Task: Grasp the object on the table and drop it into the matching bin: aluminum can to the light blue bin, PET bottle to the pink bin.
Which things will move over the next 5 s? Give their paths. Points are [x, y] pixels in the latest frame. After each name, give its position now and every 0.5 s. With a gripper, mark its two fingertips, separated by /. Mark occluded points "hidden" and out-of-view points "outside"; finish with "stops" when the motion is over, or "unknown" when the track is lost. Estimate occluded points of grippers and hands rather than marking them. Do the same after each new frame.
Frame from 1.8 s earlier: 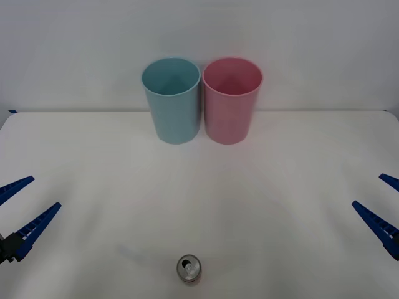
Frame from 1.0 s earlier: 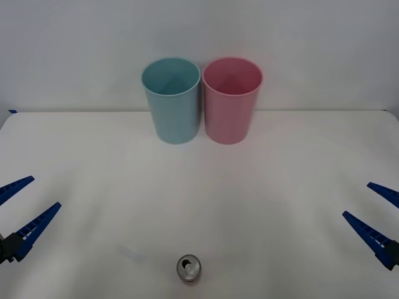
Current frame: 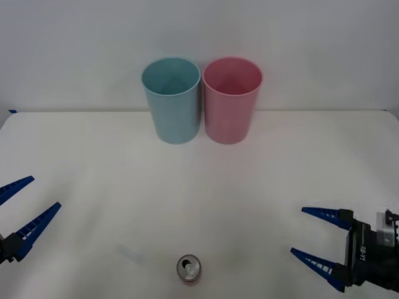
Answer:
red aluminum can: [190, 270] [190, 270] [190, 270] [190, 270] [190, 270] [190, 270] [189, 268] [188, 266] [189, 264] [200, 257] [225, 236]
robot's right gripper: [295, 250]/[304, 213] [265, 266]/[270, 223] [239, 279]/[243, 234] [214, 286]/[220, 240] [197, 291]/[204, 244] [181, 294]/[190, 246] [178, 292]/[188, 245] [178, 274]/[181, 262] [179, 268]/[180, 264] [189, 261]/[189, 257] [212, 240]/[213, 236]

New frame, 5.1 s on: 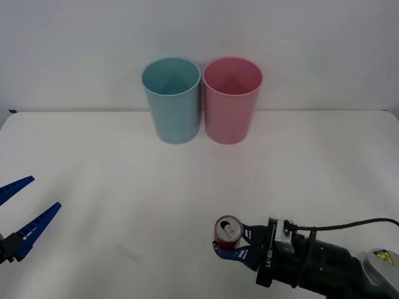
red aluminum can: [228, 234] [247, 198] [252, 154] [238, 118] [217, 88] [196, 64] [180, 50] [171, 44] [167, 42] [166, 68] [167, 102]
robot's right gripper: [215, 236]/[216, 232] [233, 193]/[234, 190] [239, 149]/[241, 146] [223, 112]/[225, 109] [202, 85]/[205, 83] [183, 59]/[186, 57] [170, 46]/[172, 44] [161, 40]/[163, 39] [159, 39]/[162, 38] [149, 42]/[172, 34] [143, 43]/[179, 29]

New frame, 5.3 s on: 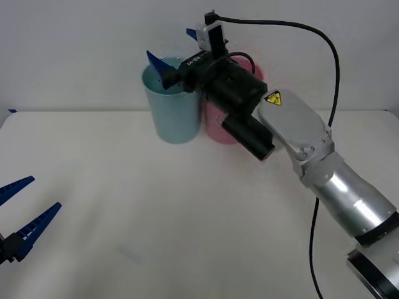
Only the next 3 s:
robot's right gripper: [152, 55]/[187, 35] [179, 88]/[211, 62] [213, 125]/[239, 93] [248, 152]/[271, 119] [278, 179]/[302, 145] [302, 201]/[323, 168] [310, 209]/[333, 178]

